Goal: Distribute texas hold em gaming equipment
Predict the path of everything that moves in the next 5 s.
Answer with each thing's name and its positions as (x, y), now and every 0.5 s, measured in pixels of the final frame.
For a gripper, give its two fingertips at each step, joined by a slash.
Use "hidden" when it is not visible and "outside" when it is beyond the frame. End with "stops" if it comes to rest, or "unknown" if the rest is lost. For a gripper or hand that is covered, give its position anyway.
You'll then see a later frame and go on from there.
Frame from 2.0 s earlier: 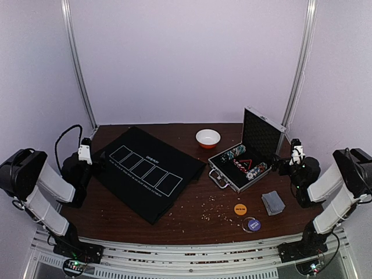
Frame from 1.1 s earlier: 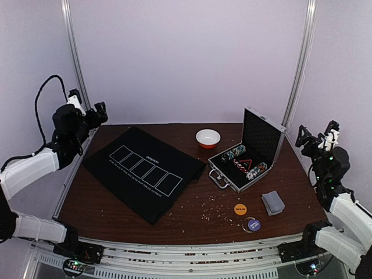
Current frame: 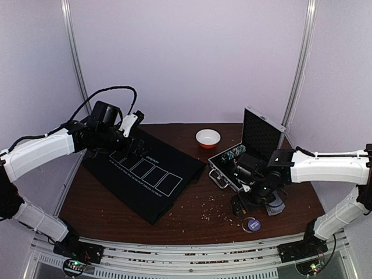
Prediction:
purple small blind button: (254, 225) (254, 225) (251, 226) (240, 228) (225, 227) (212, 227) hidden hidden hidden (240, 208) hidden
clear dealer button: (250, 225) (250, 225) (247, 225) (236, 227) (222, 226) (209, 226) (209, 226) (209, 226) (209, 226) (209, 226) hidden
left gripper: (131, 158)/(141, 155) (133, 161)/(145, 157) (134, 163)/(146, 157) (134, 163)/(146, 157) (133, 162)/(144, 156) (132, 161)/(143, 156) (132, 161)/(143, 156) (132, 161)/(143, 156) (148, 178)/(159, 172) (170, 201)/(181, 196) (183, 215)/(195, 213)
right gripper: (237, 214)/(246, 213) (245, 230)/(254, 225) (241, 231)/(250, 227) (232, 232)/(242, 228) (219, 230)/(228, 226) (206, 229)/(216, 225) (207, 229)/(216, 225) (208, 229)/(216, 225) (223, 220)/(229, 217) (239, 210)/(245, 209) (242, 210)/(247, 209)

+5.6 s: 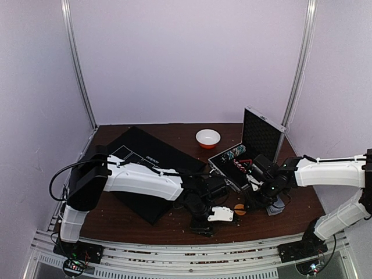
purple small blind button: hidden hidden hidden hidden hidden hidden hidden hidden hidden (177, 177) (174, 167)
left gripper: (200, 232)/(212, 234) (190, 212)/(203, 215) (171, 170)/(181, 168) (160, 154)/(168, 151) (161, 153)/(169, 149) (160, 153)/(169, 149) (158, 148)/(167, 143) (149, 142)/(158, 138) (135, 151)/(144, 145) (151, 168)/(158, 162) (167, 172)/(169, 167)
right gripper: (246, 210)/(251, 209) (246, 209)/(251, 208) (244, 207)/(249, 206) (242, 205)/(247, 204) (239, 205)/(245, 204) (237, 204)/(242, 204) (233, 203)/(239, 203) (225, 201)/(231, 201) (202, 195)/(207, 194) (178, 181)/(180, 178) (174, 171)/(176, 168)

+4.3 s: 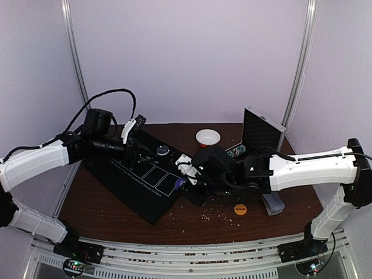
purple small blind button: (180, 184) (173, 167) (174, 167) hidden hidden (155, 183) (143, 202) stops
left gripper: (141, 164)/(152, 157) (165, 173)/(167, 168) (171, 171)/(172, 166) (172, 172)/(172, 167) (166, 171)/(167, 168) (152, 184)/(153, 181) (140, 203)/(142, 200) (127, 194)/(135, 189) (125, 185)/(136, 178) stops
right gripper: (180, 188)/(183, 185) (174, 171)/(177, 168) (174, 172)/(176, 168) (173, 175)/(177, 168) (178, 183)/(181, 172) (188, 188)/(186, 174) (201, 190)/(193, 175) (220, 200)/(227, 193) (233, 211)/(243, 207) (232, 213)/(241, 210) (225, 225)/(233, 222)

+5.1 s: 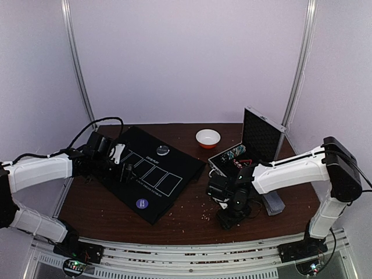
orange big blind button: hidden (225, 221) hidden hidden hidden hidden hidden hidden (171, 198) hidden hidden
left gripper: (126, 182)/(137, 176) (126, 181)/(137, 176) (126, 181)/(137, 176) (126, 181)/(137, 176) (126, 181)/(137, 176) (126, 181)/(137, 176) (126, 181)/(137, 176) (136, 183)/(144, 175) (155, 187)/(157, 177) (160, 186)/(162, 179) (161, 188)/(162, 184)
right gripper: (224, 227)/(232, 224) (220, 226)/(228, 221) (212, 237)/(220, 237) (205, 251)/(213, 251) (201, 257)/(209, 258) (199, 261)/(206, 262) (199, 261)/(206, 262) (188, 240)/(194, 239) (170, 203)/(172, 198) (162, 190)/(165, 185) (161, 192)/(165, 186)

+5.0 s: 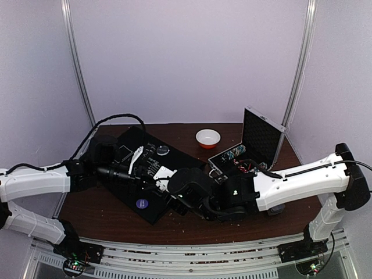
orange big blind button: hidden (112, 159) (99, 170) stops
left gripper: (162, 189)/(163, 185) (121, 166)/(122, 162) (100, 172)/(100, 169) (95, 170)/(96, 166) (91, 152)/(85, 141) (127, 130)/(126, 120) (127, 140)/(131, 130) (127, 143)/(133, 134) stops
right gripper: (161, 192)/(165, 186) (172, 189)/(174, 179) (182, 189)/(184, 178) (186, 189)/(188, 178) (208, 178)/(204, 166) (235, 169)/(230, 155) (226, 163)/(237, 156) (227, 163)/(241, 158) (243, 173)/(253, 168) (247, 176)/(255, 171) (247, 177)/(255, 172)

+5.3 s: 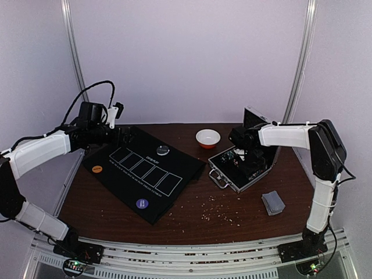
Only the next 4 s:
small stack of poker chips: (251, 175) (251, 175) (251, 175) (251, 175) hidden (239, 155) (205, 173) (181, 185) hidden
left gripper: (128, 144)/(134, 135) (128, 144)/(134, 135) (128, 145)/(135, 135) (128, 145)/(135, 135) (128, 145)/(135, 135) (129, 146)/(137, 138) (158, 173)/(166, 165) (178, 191)/(187, 183) (180, 188)/(189, 181)
right gripper: (248, 177)/(255, 173) (247, 177)/(254, 173) (247, 178)/(253, 173) (247, 178)/(253, 173) (248, 177)/(254, 173) (238, 158)/(244, 155) (203, 175)/(208, 171) (179, 187)/(183, 182) (177, 185)/(181, 180)

